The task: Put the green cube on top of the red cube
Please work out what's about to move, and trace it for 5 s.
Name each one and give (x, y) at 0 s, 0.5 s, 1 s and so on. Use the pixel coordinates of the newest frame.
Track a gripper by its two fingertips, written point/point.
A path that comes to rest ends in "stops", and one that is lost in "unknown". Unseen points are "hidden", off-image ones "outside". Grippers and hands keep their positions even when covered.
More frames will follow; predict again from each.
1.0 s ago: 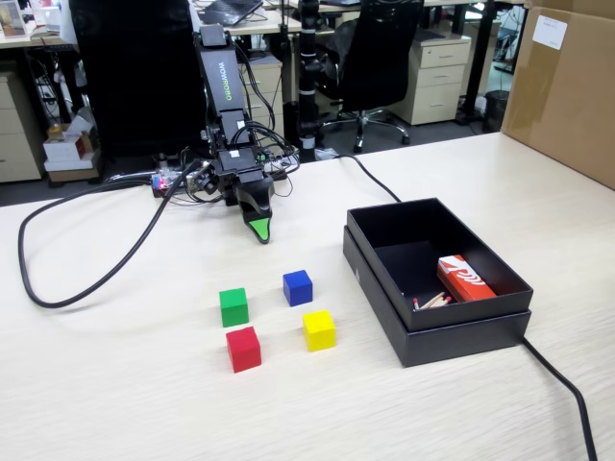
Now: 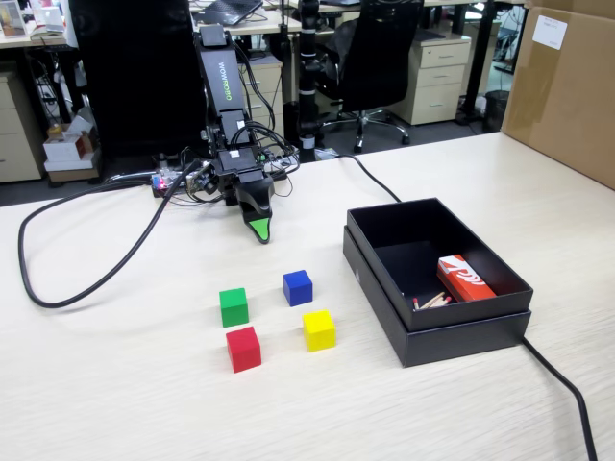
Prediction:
green cube: (234, 307) (234, 307) (234, 307) (234, 307) (234, 307) (234, 307) (234, 307) (234, 307) (234, 307) (234, 304) (233, 288)
black robot gripper: (264, 216)/(264, 242) (264, 216)/(264, 242) (264, 216)/(264, 242) (264, 218)/(264, 242) (264, 221)/(263, 242) (256, 241)/(255, 252) (241, 271)/(242, 270) (230, 299)/(232, 286) (230, 315)/(232, 297) (231, 317)/(233, 301) (231, 301)/(231, 288)

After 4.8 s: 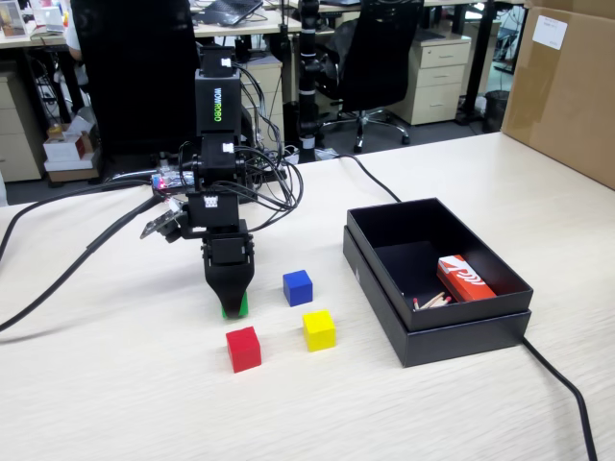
green cube: (234, 301) (232, 268) (238, 306) (243, 322) (245, 321) (246, 324) (246, 327) stops
black robot gripper: (233, 313)/(233, 301) (228, 282)/(230, 269) (236, 323)/(237, 307) (242, 340)/(242, 322) (244, 341)/(244, 323) (241, 343)/(242, 322) (237, 339)/(238, 318) (234, 311)/(237, 296) (262, 242)/(258, 244) (271, 213)/(267, 222) (268, 213)/(264, 228)

